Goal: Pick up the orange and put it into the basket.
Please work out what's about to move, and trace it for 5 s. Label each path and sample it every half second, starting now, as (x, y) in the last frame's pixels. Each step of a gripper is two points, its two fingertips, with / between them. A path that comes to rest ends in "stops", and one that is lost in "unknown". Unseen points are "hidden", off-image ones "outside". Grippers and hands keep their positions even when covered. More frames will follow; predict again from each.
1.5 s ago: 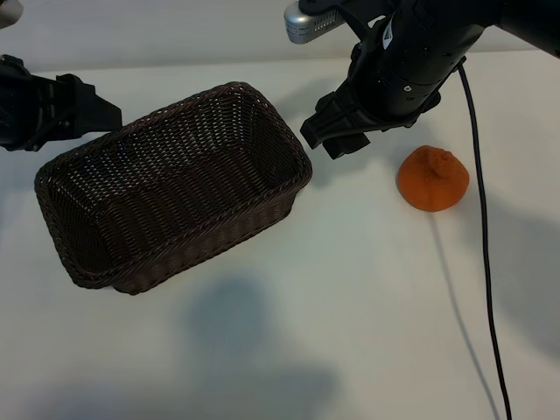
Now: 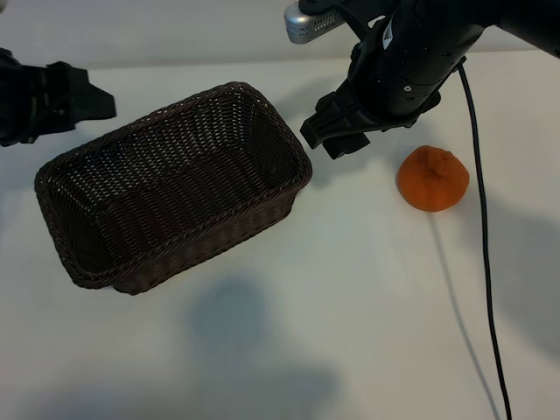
dark brown wicker basket: (173, 186) (173, 186) (173, 186) (173, 186) (172, 186) (184, 177) (196, 168) (207, 158) (219, 148) (236, 157) (236, 165)
robot's left gripper: (76, 120)/(113, 109) outside/(38, 177) (11, 228)/(51, 206) (38, 235)/(74, 212) (60, 252)/(88, 232) (73, 239)/(81, 232) (81, 211)/(91, 205) (111, 185)/(120, 181) (133, 158)/(141, 154) (150, 165)/(159, 163) (149, 171)/(158, 168)
robot's right gripper: (333, 151)/(374, 129) (333, 151)/(374, 129) (334, 152)/(375, 129) (335, 152)/(376, 129) (335, 152)/(376, 129) (335, 152)/(376, 129) (335, 152)/(376, 129) (337, 157)/(379, 134) (340, 161)/(381, 138) stops

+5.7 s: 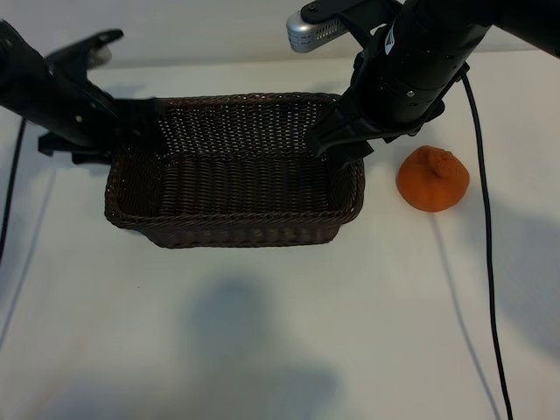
orange: (432, 178) (432, 178) (432, 178) (432, 178) (432, 178) (433, 179) (434, 180) (438, 171) (432, 141) (405, 113) (323, 121)
robot's left gripper: (132, 161)/(168, 150) (107, 109)/(146, 98) stops
robot's right gripper: (337, 162)/(379, 140) (341, 160)/(383, 137) (348, 137)/(389, 113) (394, 131)/(434, 117) (419, 140)/(459, 130) (416, 170)/(453, 160) (432, 175)/(437, 173) (435, 169)/(440, 167) (450, 117)/(455, 115) (399, 101)/(404, 99) (320, 105)/(325, 102)

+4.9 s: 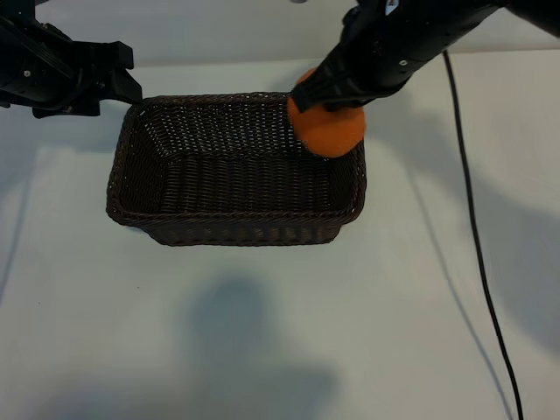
orange: (326, 115) (306, 153) (294, 179) (290, 187) stops
robot's right gripper: (326, 102)/(330, 99) (295, 147)/(299, 145) (290, 181)/(293, 179) (273, 189)/(298, 176) (259, 161)/(293, 145) (303, 131)/(336, 110) (307, 99)/(342, 77) (303, 100)/(338, 78) (302, 100)/(337, 79) (301, 101)/(336, 81) (300, 104)/(336, 84)

